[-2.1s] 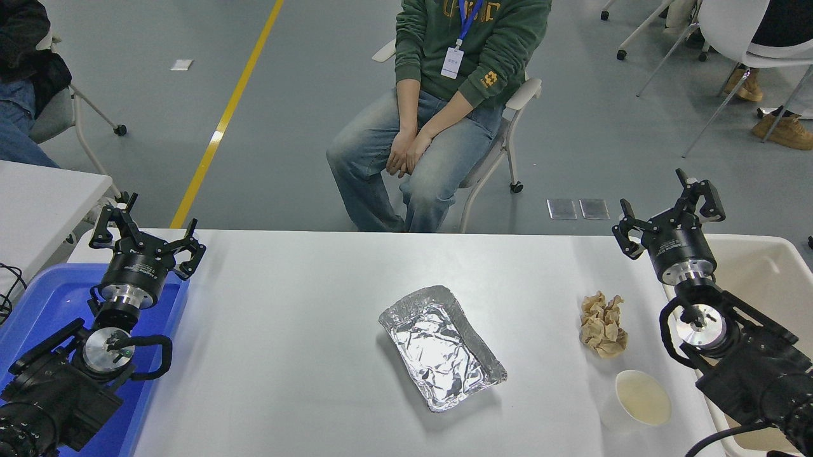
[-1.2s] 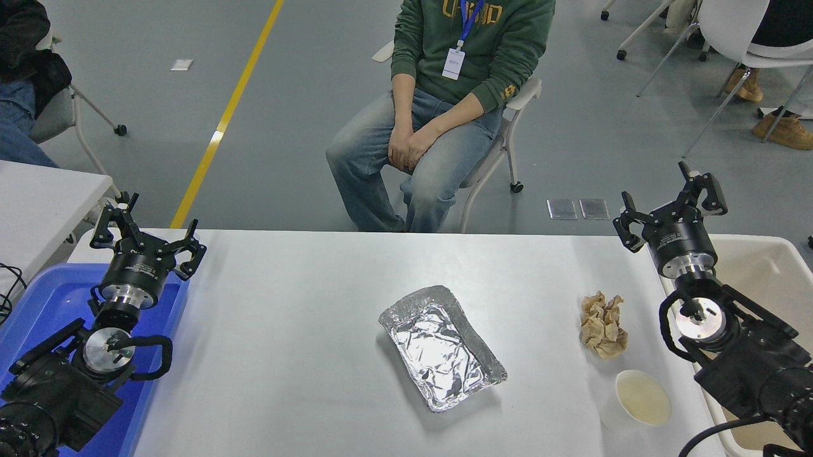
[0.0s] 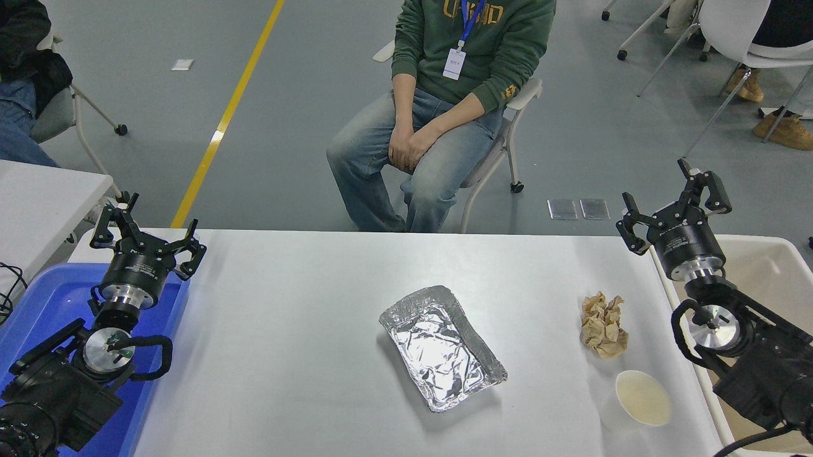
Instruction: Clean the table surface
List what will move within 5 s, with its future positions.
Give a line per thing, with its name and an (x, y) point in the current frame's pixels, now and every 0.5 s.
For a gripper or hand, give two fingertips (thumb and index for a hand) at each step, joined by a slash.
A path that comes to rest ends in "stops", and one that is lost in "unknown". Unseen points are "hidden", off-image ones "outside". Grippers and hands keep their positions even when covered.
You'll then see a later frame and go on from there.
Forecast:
left hand: (412, 161)/(406, 170) (412, 161)/(406, 170) (418, 149)/(412, 160) (424, 126)/(418, 140) (422, 117)/(417, 130) (419, 111)/(414, 123) (415, 106)/(408, 118) (416, 113)/(408, 126) stops
right hand: (408, 149)/(403, 165) (408, 149)/(403, 165) (416, 138)/(411, 154) (429, 121)/(423, 134) (434, 116)/(428, 128) (435, 117)/(429, 129) stops
robot's right gripper: (689, 155)/(636, 185) (665, 148)/(621, 189) (641, 186)/(621, 235) (633, 241)/(635, 294) (646, 298)/(666, 348) (629, 334)/(664, 367) (631, 358)/(672, 373) (641, 380)/(687, 391) (630, 394)/(671, 399) (635, 390)/(656, 392) (645, 400)/(645, 400)

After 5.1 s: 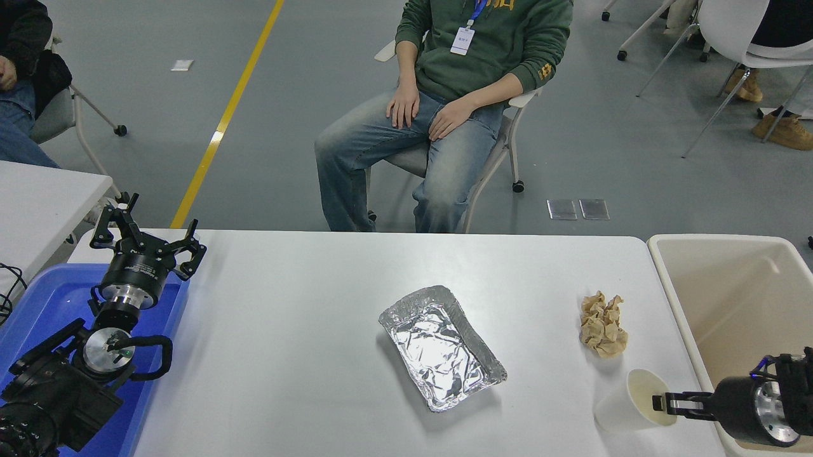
white paper cup: (635, 401) (643, 384) (690, 322) (747, 271) (779, 271) (785, 295) (786, 319) (801, 322) (771, 345) (716, 391) hidden
robot's right gripper: (646, 401)/(646, 401) (651, 389)/(651, 389) (705, 320)/(705, 320) (767, 267)/(767, 267) (802, 269)/(802, 269) (809, 301)/(809, 301) (808, 329)/(808, 329) outside (787, 320)/outside (790, 315)/outside (794, 285)/outside

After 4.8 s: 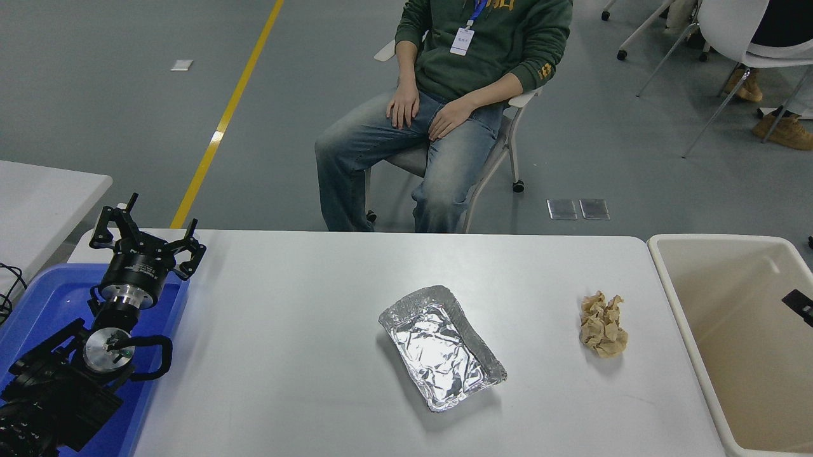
robot's right gripper: (795, 298)/outside (794, 266)/outside (768, 234)/(764, 281) (704, 217)/(689, 264) (658, 193)/(630, 238) (650, 179)/(613, 216) (647, 171)/(615, 208) (631, 179)/(602, 215) (605, 189)/(573, 226) (556, 197)/(544, 240) (531, 227)/(546, 266)

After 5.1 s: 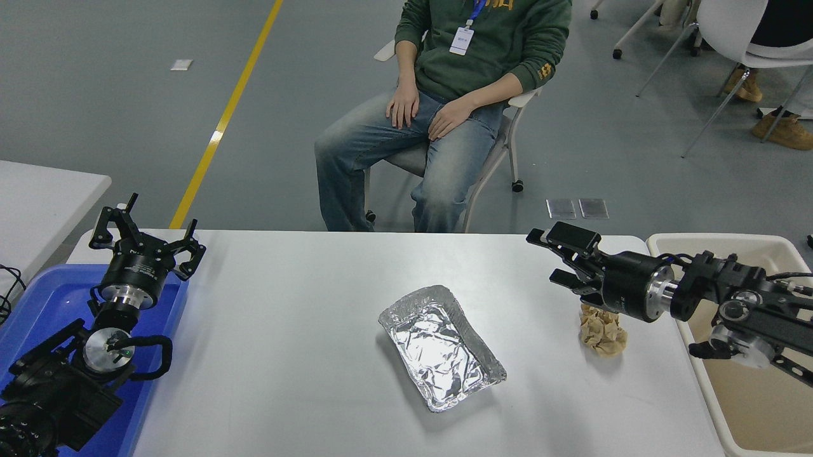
aluminum foil tray: (441, 348) (441, 348) (441, 348) (441, 348) (441, 348) (441, 348) (440, 347) (451, 335) (482, 302) (525, 263) (586, 231)
robot's right gripper: (527, 231)/(546, 268) (477, 280)/(513, 289) (457, 324)/(495, 307) (447, 337)/(482, 318) (452, 338)/(469, 329) (460, 336)/(460, 336) (460, 336)/(460, 336) (466, 323)/(466, 323) (502, 294)/(502, 294) (551, 244)/(551, 244) (612, 220)/(612, 220)

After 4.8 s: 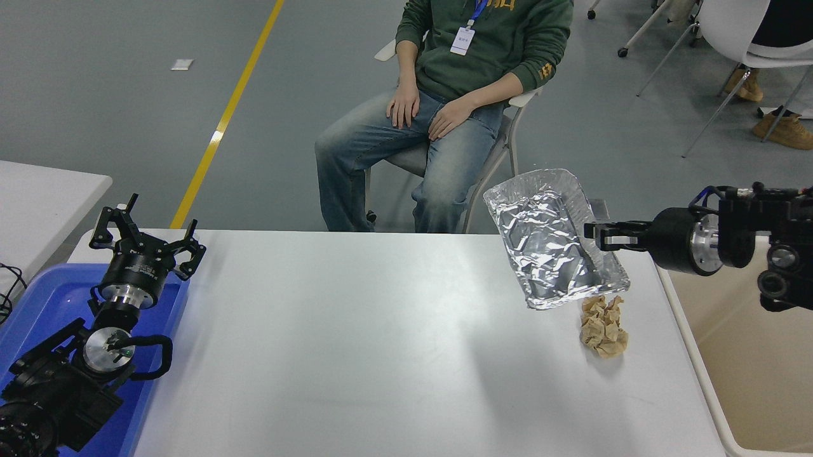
aluminum foil tray: (554, 239) (639, 218) (726, 217) (784, 244) (797, 293) (782, 329) (771, 340) (761, 342) hidden hidden hidden
robot's right gripper: (585, 226)/(585, 226) (666, 212)/(666, 212) (777, 218)/(777, 218) outside outside outside outside (798, 352)/(798, 352) (766, 331)/outside (770, 328)/outside (777, 322)/outside

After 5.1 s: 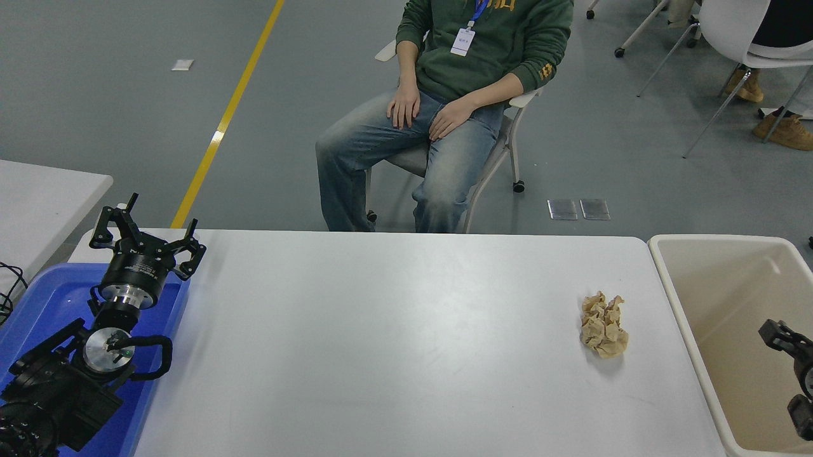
robot's right gripper: (777, 322)/outside (780, 309)/outside (784, 265)/(810, 309) (788, 225)/(787, 272) (771, 200)/(746, 246) (725, 207)/(688, 244) (680, 201)/(643, 234) (642, 189)/(610, 221) (619, 190)/(583, 221) (605, 190)/(570, 221) (581, 186)/(557, 227)

